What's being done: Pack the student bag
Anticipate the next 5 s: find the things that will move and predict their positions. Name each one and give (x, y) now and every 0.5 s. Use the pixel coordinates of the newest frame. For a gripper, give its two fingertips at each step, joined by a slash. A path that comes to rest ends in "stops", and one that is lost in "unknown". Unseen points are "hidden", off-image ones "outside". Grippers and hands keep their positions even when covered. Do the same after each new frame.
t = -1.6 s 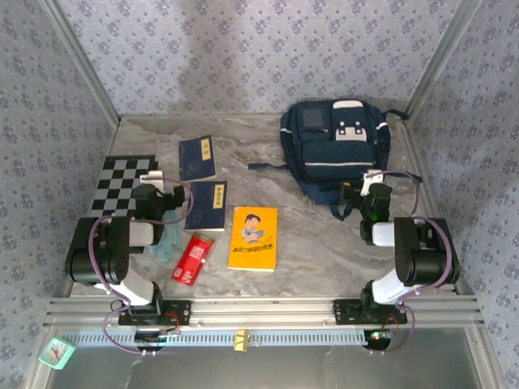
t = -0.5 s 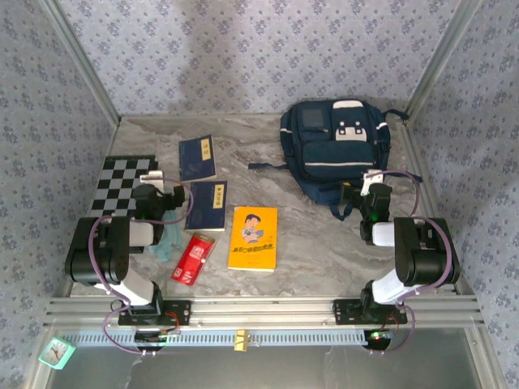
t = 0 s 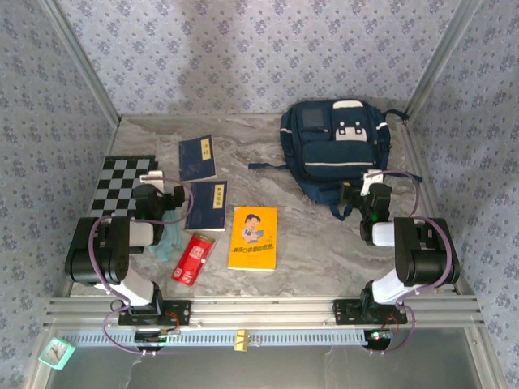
navy blue backpack: (336, 152) (336, 152) (336, 152) (336, 152) (336, 152) (319, 152) (310, 154) (309, 155) (312, 155) stops
robot's left gripper: (149, 188)/(176, 185) (148, 183)/(176, 181) (152, 177)/(180, 175) (149, 187)/(172, 175) (189, 190)/(213, 182) (208, 184)/(232, 178) (215, 187)/(239, 181) (258, 183)/(283, 181) (269, 185)/(293, 182) (249, 162)/(272, 157) (253, 179)/(277, 174)
robot's right gripper: (348, 184)/(376, 186) (351, 181)/(379, 184) (372, 165)/(397, 179) (363, 177)/(382, 197) (339, 169)/(358, 185) (304, 177)/(323, 190) (305, 161)/(326, 175) (347, 161)/(362, 175) (345, 173)/(348, 177) (315, 192)/(326, 202) (339, 186)/(351, 201)

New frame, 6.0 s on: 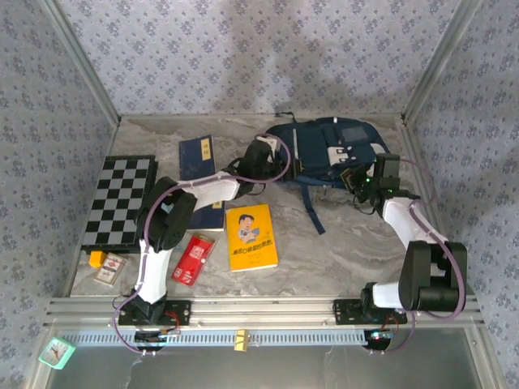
navy blue backpack: (324, 152) (320, 155) (316, 157) (315, 158) (313, 159) (314, 160) (313, 160) (308, 157) stops
robot's left gripper: (274, 165)/(296, 165) (269, 170)/(290, 175) (297, 213)/(313, 221) (308, 199)/(319, 204) (315, 196)/(316, 197) (310, 200)/(311, 200) (300, 200)/(301, 200) (304, 196)/(305, 197) (305, 200)/(305, 200) stops
robot's right gripper: (343, 176)/(343, 177) (336, 181)/(336, 182) (334, 182)/(334, 183) (333, 183)/(333, 183) (332, 185)/(332, 186) (337, 186)/(337, 186) (343, 181)/(344, 181) (346, 164)/(347, 167) (344, 167)/(352, 186) (315, 183)/(320, 197) (329, 186)/(329, 187)

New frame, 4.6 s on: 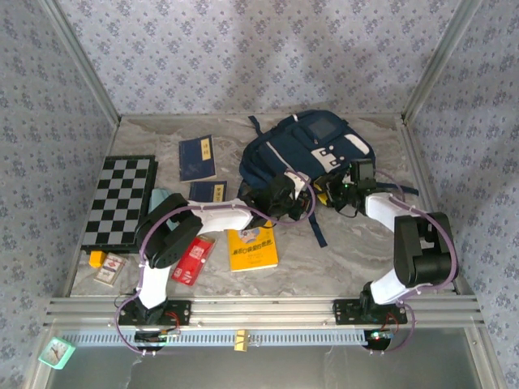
navy blue backpack: (305, 156) (310, 155) (316, 159) (309, 157) (301, 155) (304, 156) (307, 162) (307, 164) (307, 165) (310, 162) (311, 160)
robot's left gripper: (306, 201)/(307, 201) (299, 203)/(300, 203) (289, 199)/(290, 199) (292, 202)/(292, 202) (297, 207)/(298, 207) (284, 203)/(284, 204) (291, 204)/(291, 204) (298, 208)/(298, 209) (299, 207)/(299, 207) (277, 196)/(277, 196) (257, 175)/(257, 175)
robot's right gripper: (316, 185)/(319, 194) (335, 184)/(336, 185) (342, 173)/(349, 187) (310, 186)/(319, 204) (314, 186)/(315, 187) (343, 177)/(344, 178) (339, 174)/(351, 188) (308, 190)/(318, 206) (315, 198)/(316, 199) (329, 194)/(329, 194) (334, 189)/(335, 189)

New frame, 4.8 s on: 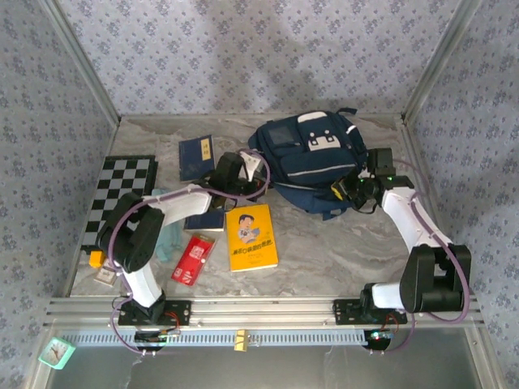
yellow book: (251, 237) (251, 237) (251, 237) (251, 237) (251, 237) (252, 237) (252, 237) (251, 237) (251, 237) (252, 236) (253, 202)
robot's left gripper: (265, 186)/(265, 186) (254, 164)/(255, 164) (246, 163)/(255, 163) (233, 192)/(246, 190) (226, 236)/(240, 232) (227, 245)/(240, 240) (229, 246)/(240, 242) (229, 246)/(240, 243) (229, 247)/(240, 243) (228, 246)/(240, 242) (213, 218)/(227, 211)
robot's right gripper: (335, 189)/(335, 190) (331, 189)/(331, 189) (312, 185)/(317, 190) (306, 192)/(321, 201) (270, 231)/(284, 234) (261, 241)/(277, 243) (257, 241)/(274, 243) (256, 237)/(269, 239) (264, 238)/(270, 240) (264, 237)/(264, 237) (265, 210)/(265, 210)

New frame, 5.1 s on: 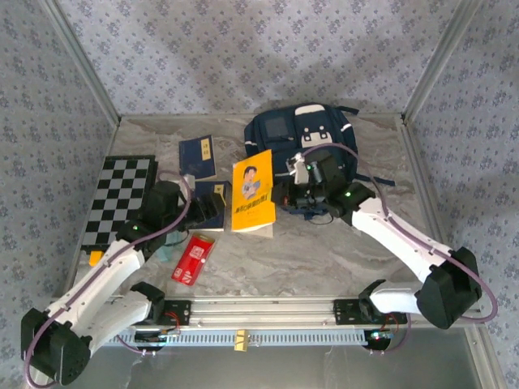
yellow book: (253, 194) (265, 170) (263, 163) (261, 155) (263, 155) (266, 154) (269, 152) (283, 154) (312, 160) (360, 175) (362, 178)
robot's left gripper: (209, 209)/(224, 201) (226, 187)/(238, 180) (238, 178)/(245, 169) (241, 172)/(244, 167) (248, 170)/(248, 169) (258, 168)/(259, 166) (256, 168)/(257, 167) (256, 171)/(258, 170) (251, 168)/(267, 174) (278, 172)/(293, 190) (290, 166)/(301, 188)
robot's right gripper: (269, 197)/(269, 197) (282, 172)/(282, 172) (278, 161)/(278, 161) (280, 161)/(280, 161) (282, 162)/(284, 164) (276, 168)/(284, 180) (281, 162)/(286, 172) (285, 172)/(286, 173) (321, 176)/(322, 177) (360, 188)/(361, 190) (363, 191)/(364, 193)

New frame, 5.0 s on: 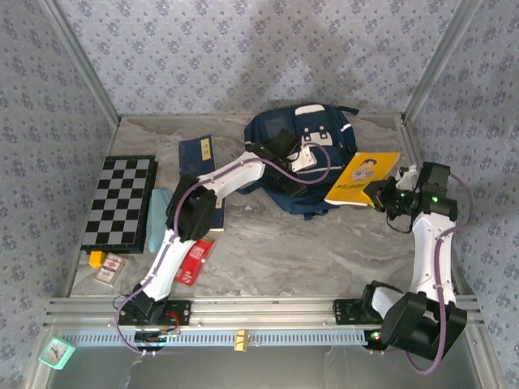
navy blue backpack: (302, 156) (302, 156) (302, 155) (301, 159) (301, 164) (301, 167) (301, 168) (299, 170) stops
yellow book: (362, 178) (361, 178) (364, 178) (344, 177) (325, 176) (310, 171) (303, 162) (301, 164) (299, 165) (301, 162) (300, 159)
robot's left gripper: (290, 166)/(301, 188) (292, 173)/(298, 188) (297, 179)/(297, 179) (291, 163)/(291, 163) (293, 147)/(293, 147) (295, 141)/(296, 141) (295, 141)/(295, 141) (292, 147)/(293, 147) (293, 148)/(293, 148) (293, 148)/(293, 149) (292, 153)/(292, 153)
robot's right gripper: (363, 191)/(364, 193) (362, 191)/(363, 193) (364, 190)/(365, 192) (366, 193)/(367, 196) (335, 206)/(336, 208) (312, 182)/(313, 183) (305, 175)/(311, 181) (315, 187)/(326, 194) (304, 206)/(304, 206) (318, 188)/(318, 188) (328, 185)/(332, 187)

